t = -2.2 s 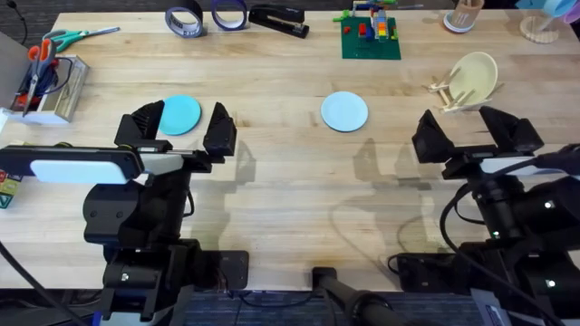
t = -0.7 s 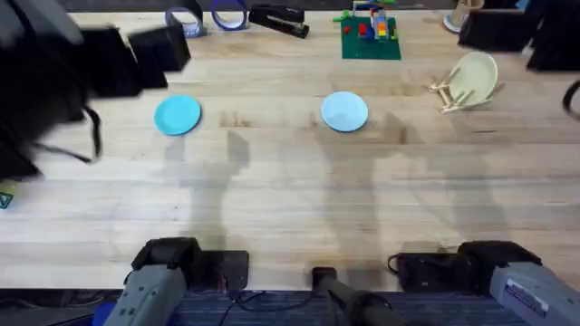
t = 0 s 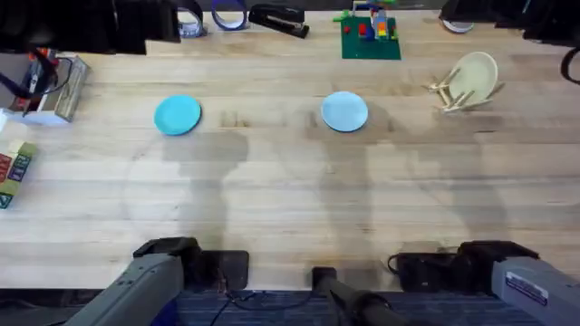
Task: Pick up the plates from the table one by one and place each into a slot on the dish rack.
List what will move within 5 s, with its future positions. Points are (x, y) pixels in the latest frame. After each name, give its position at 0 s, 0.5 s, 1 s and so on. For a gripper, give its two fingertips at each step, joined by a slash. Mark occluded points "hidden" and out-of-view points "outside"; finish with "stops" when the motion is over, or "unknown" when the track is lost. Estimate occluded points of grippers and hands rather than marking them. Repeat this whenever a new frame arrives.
left gripper: (145, 38)/(179, 25) (105, 43)/(134, 38) (114, 58)/(133, 56) (123, 71)/(132, 71) (132, 83)/(134, 82) (141, 93)/(142, 91) (150, 102)/(151, 101) (153, 106)/(154, 104) (153, 109)/(154, 107) (159, 114)/(159, 113) (163, 115)/(164, 113)

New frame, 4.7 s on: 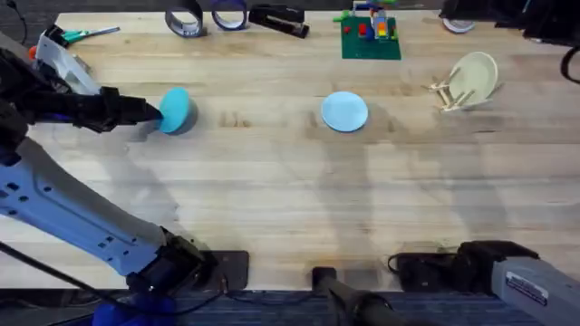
teal plate: (173, 110) (175, 114) (175, 114) (175, 114) (175, 114) (175, 114) (173, 112) (174, 112) (174, 111) (172, 102) (171, 93)
left gripper: (161, 117)/(162, 115) (165, 114)/(166, 112) (165, 114)/(166, 112) (165, 114)/(166, 112) (165, 114)/(166, 112) (165, 114)/(166, 112) (164, 114)/(165, 112) (164, 114)/(165, 112) (164, 114)/(165, 112) (148, 105)/(149, 103) (131, 95)/(132, 93)
right gripper: (440, 11)/(496, 23) (440, 10)/(495, 24) (361, 24)/(401, 51) (280, 43)/(320, 73) (198, 63)/(238, 95) (153, 94)/(196, 118) (145, 91)/(188, 114) (154, 91)/(182, 108) (169, 97)/(176, 103) (172, 89)/(178, 95) (175, 80)/(180, 86)

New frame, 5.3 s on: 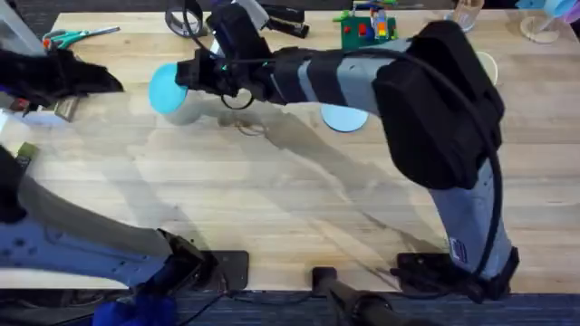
teal plate: (169, 88) (285, 56) (400, 25) (493, 4) (495, 23) (497, 42) (486, 57) (472, 72) (466, 77) (463, 80) (463, 81)
left gripper: (121, 90)/(122, 88) (113, 78)/(126, 76) (105, 66)/(129, 64) (98, 57)/(132, 55) (100, 59)/(133, 58) stops
right gripper: (177, 75)/(181, 81) outside outside outside outside (503, 28)/(507, 31) (490, 40)/(494, 42) (473, 54)/(478, 57) (471, 56)/(476, 59) (470, 56)/(479, 60) outside

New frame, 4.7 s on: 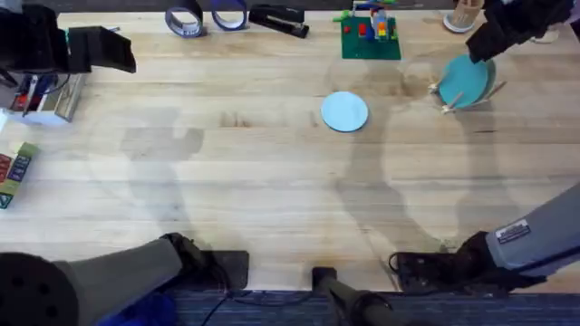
left gripper: (101, 62)/(135, 62) (101, 62)/(135, 62) (109, 58)/(143, 58) (144, 42)/(182, 40) (215, 26)/(255, 21) (298, 50)/(330, 41) (324, 80)/(337, 74) (336, 103)/(341, 103) (340, 101)/(344, 100) (325, 86)/(330, 84) (334, 97)/(337, 96)

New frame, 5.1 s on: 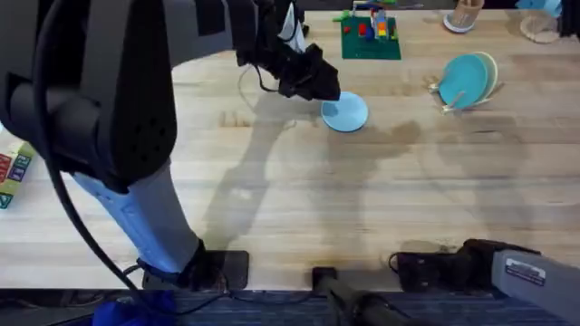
left gripper: (335, 99)/(339, 98) (336, 99)/(340, 98) (333, 106)/(336, 105) (328, 115)/(331, 113) stops
right gripper: outside outside outside outside (544, 25)/(578, 38) (481, 49)/(536, 57) (418, 53)/(456, 65) (374, 67)/(407, 76) (361, 86)/(392, 95) (347, 96)/(377, 103) (341, 98)/(367, 104)

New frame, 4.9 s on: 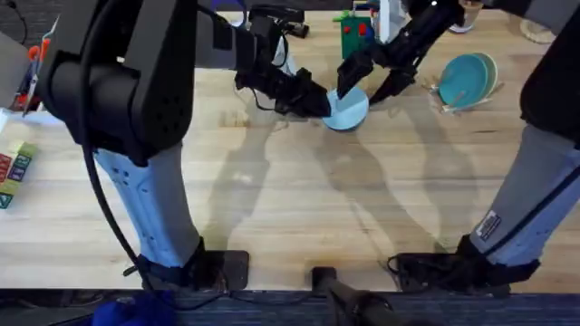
light blue plate: (345, 108) (345, 107) (345, 106) (343, 106) (344, 106) (372, 64) hidden hidden hidden hidden (518, 54)
left gripper: (327, 116)/(330, 115) (327, 116)/(330, 115) (327, 116)/(330, 115) (326, 116)/(329, 115) (314, 76)/(324, 74) (286, 60)/(306, 57) (257, 74)/(292, 71) (241, 80)/(288, 77) stops
right gripper: (340, 98)/(368, 104) (345, 100)/(364, 103) (350, 102)/(360, 103) (351, 102)/(358, 102) (352, 102)/(358, 102) (381, 59)/(388, 59) outside outside outside outside (529, 48)/(535, 48)

